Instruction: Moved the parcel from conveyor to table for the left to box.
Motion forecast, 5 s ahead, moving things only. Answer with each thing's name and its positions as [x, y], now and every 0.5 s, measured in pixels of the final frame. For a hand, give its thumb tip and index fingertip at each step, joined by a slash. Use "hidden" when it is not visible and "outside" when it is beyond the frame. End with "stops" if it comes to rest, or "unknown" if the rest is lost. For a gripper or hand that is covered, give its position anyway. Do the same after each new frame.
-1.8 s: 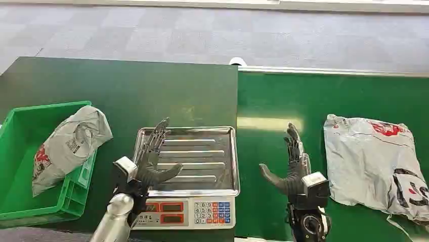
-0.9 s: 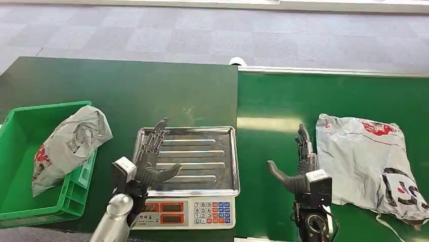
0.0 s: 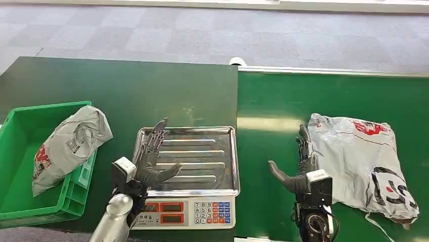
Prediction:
grey parcel with black logo and red print: [361, 166] [356, 165] [350, 164] [347, 164] [343, 164] [339, 164] [335, 164] [332, 164] [301, 93] [283, 79] [247, 99]
left robot hand: [181, 165]/[167, 118] [177, 170]/[162, 122] [175, 170]/[159, 123] [174, 169]/[158, 123] [174, 169]/[158, 123] [174, 169]/[158, 122] [174, 169]/[157, 122] [174, 169]/[157, 122] [175, 166]/[157, 119] [177, 166]/[160, 119] [169, 161]/[148, 117]
right robot hand: [269, 161]/[302, 124] [313, 175]/[347, 151] [321, 183]/[353, 160] [321, 183]/[345, 164] [322, 183]/[343, 167] [323, 185]/[342, 170] [322, 185]/[340, 171] [321, 185]/[339, 171] [306, 129]/[319, 111] [297, 119]/[310, 98] [269, 132]/[276, 110]

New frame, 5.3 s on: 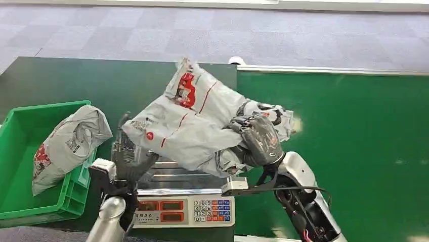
grey parcel with black logo and red print: [203, 124] [192, 142] [180, 160] [176, 168] [176, 168] [176, 168] [176, 171] stops
left robot hand: [156, 153]/[129, 112] [118, 144]/[77, 116] [81, 136]/[25, 120] [62, 134]/[2, 124] [60, 135]/[1, 126] [64, 136]/[9, 126] stops
right robot hand: [231, 148]/[229, 124] [218, 162]/[214, 139] [205, 175]/[200, 154] [200, 181]/[194, 160] [200, 182]/[192, 163] [200, 183]/[192, 164] [199, 193]/[183, 162] [198, 202]/[176, 160] [198, 202]/[176, 160] [198, 202]/[176, 160] [227, 187]/[224, 139]

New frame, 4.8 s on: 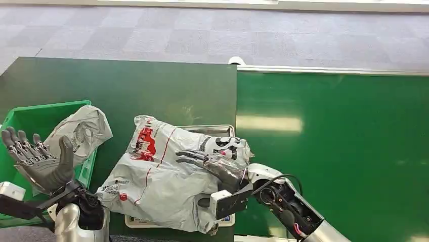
grey parcel with black logo and red print: [176, 174] [176, 174] [176, 174] [176, 174] [179, 174] [187, 176] [193, 177] [195, 177] [189, 174] [178, 165] [163, 150]
white parcel with red print: hidden hidden hidden [427, 197] [425, 201] [424, 204] [422, 207] [419, 210] [417, 212] [416, 213] [413, 214]
left robot hand: [64, 136]/[9, 127] [66, 141]/[13, 129] [67, 141]/[14, 127] [68, 140]/[15, 126] [99, 154]/[59, 132] [174, 191]/[168, 149] [207, 208]/[217, 159] [208, 205]/[218, 168] [197, 190]/[202, 167] [183, 172]/[174, 150] [154, 161]/[142, 137]
right robot hand: [198, 202]/[176, 160] [271, 164]/[295, 107] [282, 159]/[308, 104] [290, 155]/[319, 103] [293, 154]/[323, 103] [292, 154]/[321, 104] [292, 154]/[320, 105] [292, 153]/[320, 105] [293, 153]/[321, 106] stops

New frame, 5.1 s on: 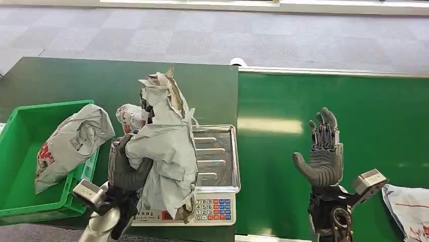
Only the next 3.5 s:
grey parcel with black logo and red print: [160, 147] [90, 114] [69, 111] [49, 109] [39, 113] [45, 129] [51, 145] [53, 146]
white parcel with red print: [413, 214] [410, 215] [408, 215] [407, 215] [404, 215] [400, 215] [397, 215] [393, 215]
left robot hand: [148, 159]/[135, 134] [98, 144]/[69, 126] [73, 134]/[46, 117] [47, 123]/[24, 108] [37, 119]/[12, 102] [49, 123]/[17, 103] [62, 128]/[21, 104] [13, 127]/[4, 114]
right robot hand: [295, 154]/[324, 108] [294, 152]/[322, 106] [294, 155]/[324, 109] [295, 157]/[325, 112] [297, 160]/[327, 115] [300, 163]/[331, 118] stops

